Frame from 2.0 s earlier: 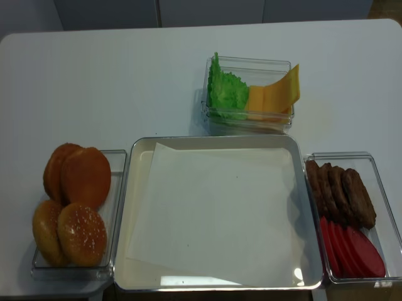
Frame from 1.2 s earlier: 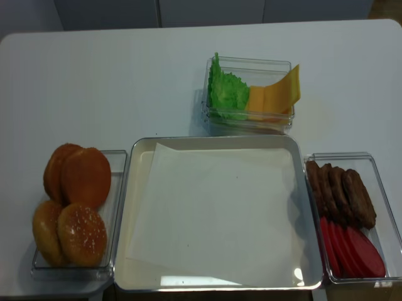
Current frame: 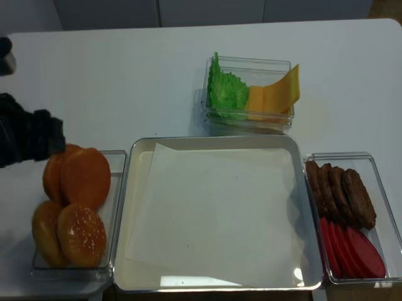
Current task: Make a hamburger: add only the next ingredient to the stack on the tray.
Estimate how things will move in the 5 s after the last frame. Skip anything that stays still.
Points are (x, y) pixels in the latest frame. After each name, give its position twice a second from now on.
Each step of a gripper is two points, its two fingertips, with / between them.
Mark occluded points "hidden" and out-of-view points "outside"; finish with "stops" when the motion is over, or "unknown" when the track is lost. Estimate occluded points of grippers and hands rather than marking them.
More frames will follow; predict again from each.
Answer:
plain bottom bun with pale cut face: (63, 174) (63, 174) (63, 174) (63, 174) (65, 174) (64, 168) (47, 115) (85, 96) hidden hidden (218, 196)
plain orange-brown bun: (85, 179) (85, 179) (85, 179) (85, 179) (87, 179) (88, 179) (88, 182) (88, 186) stops
sesame top bun: (52, 233) (52, 233) (52, 233) (52, 233) (52, 233) (52, 233) (50, 230) (48, 226) stops
black robot gripper: (64, 143)/(55, 150) (56, 148)/(48, 155) (63, 157)/(50, 164) (63, 159)/(51, 165) (65, 160)/(53, 165) (61, 152)/(51, 158) (40, 102)/(30, 110) (76, 86)/(66, 97) (144, 128)/(138, 140) (186, 169)/(189, 181) (211, 186)/(217, 199)

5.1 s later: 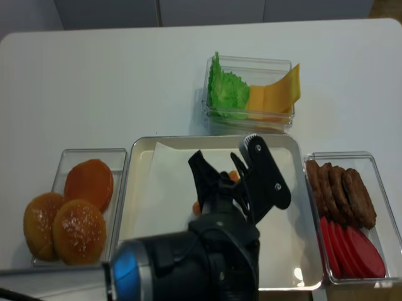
plain bottom bun with pale cut face: (218, 196) (220, 200) (222, 206) (223, 213) stops
black robot gripper: (214, 185)/(220, 198) (217, 189)/(223, 202) (217, 187)/(226, 209) (235, 185)/(244, 204) (237, 189)/(235, 218) outside outside outside outside outside outside

